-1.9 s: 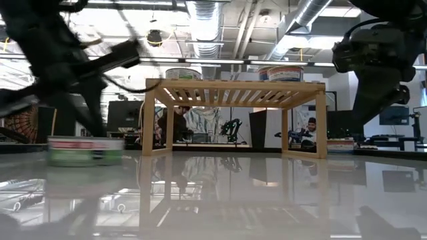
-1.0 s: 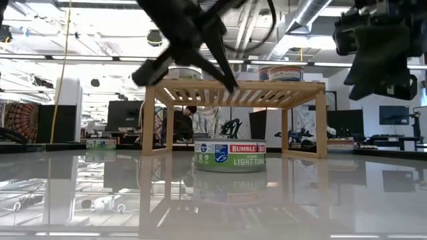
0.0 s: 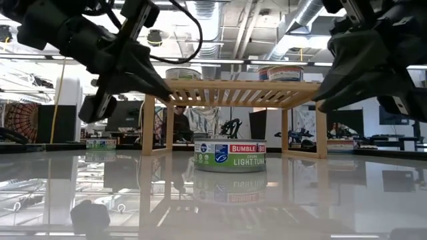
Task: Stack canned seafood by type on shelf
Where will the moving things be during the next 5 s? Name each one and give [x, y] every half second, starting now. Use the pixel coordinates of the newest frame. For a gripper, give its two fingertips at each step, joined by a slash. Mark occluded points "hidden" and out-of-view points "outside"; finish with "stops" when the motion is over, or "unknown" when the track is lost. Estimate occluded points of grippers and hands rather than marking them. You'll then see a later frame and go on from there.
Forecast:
left gripper: [173, 93]/[170, 101] [180, 79]/[169, 104] [184, 82]/[170, 107] [181, 85]/[166, 110] [183, 93]/[162, 118] [205, 132]/[171, 147] [201, 117]/[178, 145] [216, 113]/[194, 141] [215, 114]/[192, 144] [218, 109]/[197, 139] [220, 108]/[197, 139]
right gripper: [312, 99]/[319, 110] [301, 99]/[309, 110] [269, 108]/[283, 125] [251, 132]/[269, 153] [249, 135]/[264, 149] [252, 139]/[266, 154] [252, 139]/[265, 151] [254, 140]/[264, 149] [254, 140]/[264, 149] stops

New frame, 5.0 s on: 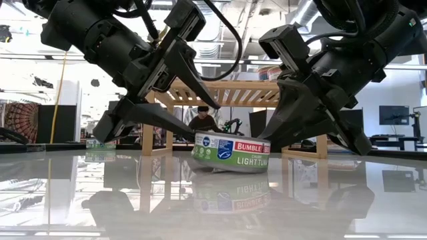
green Bumble Bee tuna can: [232, 152] [232, 153] [236, 143] [236, 139] [237, 135] [237, 135] [238, 136] [240, 132] [244, 122] hidden [190, 41]
left gripper: [220, 108]/[197, 139] [225, 101]/[191, 147] [216, 111]/[174, 160] [222, 104]/[183, 152] [228, 96]/[192, 144] [242, 100]/[206, 148] [254, 110]/[222, 156] [246, 110]/[224, 146] [239, 82]/[216, 110] [212, 23]/[200, 36] [195, 19]/[187, 31]
right gripper: [258, 140]/[266, 149] [258, 140]/[267, 149] [264, 141]/[274, 153] [265, 142]/[274, 154] [266, 143]/[274, 155] [266, 143]/[274, 155] [266, 142]/[274, 154] [272, 131]/[282, 144] [316, 103]/[327, 120] [361, 110]/[366, 125] [343, 115]/[351, 128]

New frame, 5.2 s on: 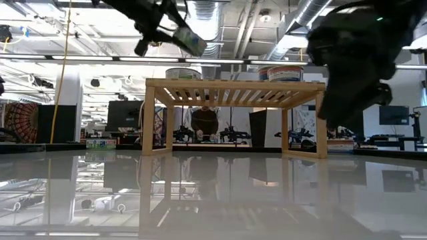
green Bumble Bee tuna can: [190, 41] [193, 58] [194, 57] [194, 57] [192, 59] [192, 60] [191, 61] [193, 59] [194, 61] stops
left gripper: [190, 31]/[183, 47] [197, 51]/[186, 63] [197, 50]/[187, 63] [198, 50]/[187, 65] [197, 50]/[183, 66] [196, 50]/[180, 67] [199, 50]/[177, 67] [197, 39]/[180, 63] [197, 42]/[179, 65] [196, 44]/[177, 67] [197, 34]/[181, 58]
right gripper: [319, 116]/[330, 129] [305, 119]/[317, 129] [308, 119]/[319, 129] [310, 119]/[321, 129] [310, 119]/[320, 129] [309, 119]/[319, 129] [308, 119]/[319, 129] [308, 119]/[318, 129] [306, 118]/[317, 128] stops

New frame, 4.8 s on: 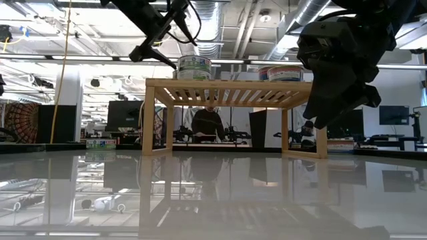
green Bumble Bee tuna can: [194, 64] [194, 64] [194, 64] [194, 64] [193, 63] [185, 62] [180, 62] stops
left gripper: [196, 45]/[176, 68] [199, 17]/[188, 44] [225, 0]/[216, 23] [244, 38]/[225, 49] [223, 61]/[210, 63] [212, 64]/[201, 63] [206, 67]/[195, 63] [202, 10]/[184, 23] [202, 0]/[177, 11] [177, 51]/[132, 84] [155, 65]/[121, 97]
right gripper: [304, 117]/[316, 127] [303, 116]/[315, 127] [303, 116]/[315, 127] [302, 116]/[314, 127] [302, 117]/[314, 127] [299, 115]/[312, 128] [298, 114]/[311, 128] [303, 113]/[314, 125] [340, 124]/[349, 133] [421, 110]/[426, 120] outside

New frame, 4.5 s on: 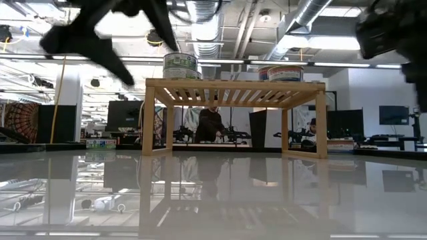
blue Wild Planet salmon can: hidden hidden hidden hidden [356, 156] [294, 152] stops
left gripper: [177, 51]/[132, 84] [155, 65]/[121, 97] [133, 79]/[111, 110] [123, 84]/[107, 116] [137, 65]/[121, 104] [154, 53]/[131, 99] [222, 67]/[191, 121] [286, 69]/[250, 126] [278, 87]/[240, 137] [273, 94]/[235, 143] [274, 99]/[234, 149]
right gripper: [421, 110]/[426, 120] outside outside outside [342, 129]/[354, 130] [298, 57]/[306, 63] [412, 80]/[420, 87] [361, 107]/[368, 116] [314, 111]/[332, 129] [316, 127]/[328, 148] [315, 128]/[328, 147]

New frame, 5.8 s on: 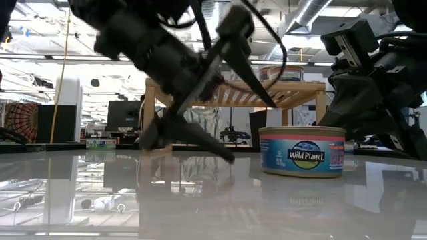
blue Wild Planet salmon can: [302, 152] [303, 152] [303, 152] [303, 152] [304, 149] [305, 145] [306, 143] [306, 143] [306, 137] [306, 133] [306, 133]
left gripper: [276, 107]/[234, 160] [285, 107]/[243, 162] [294, 107]/[252, 165] [294, 107]/[253, 165] [295, 104]/[253, 164] [295, 102]/[254, 163] [296, 100]/[254, 162] stops

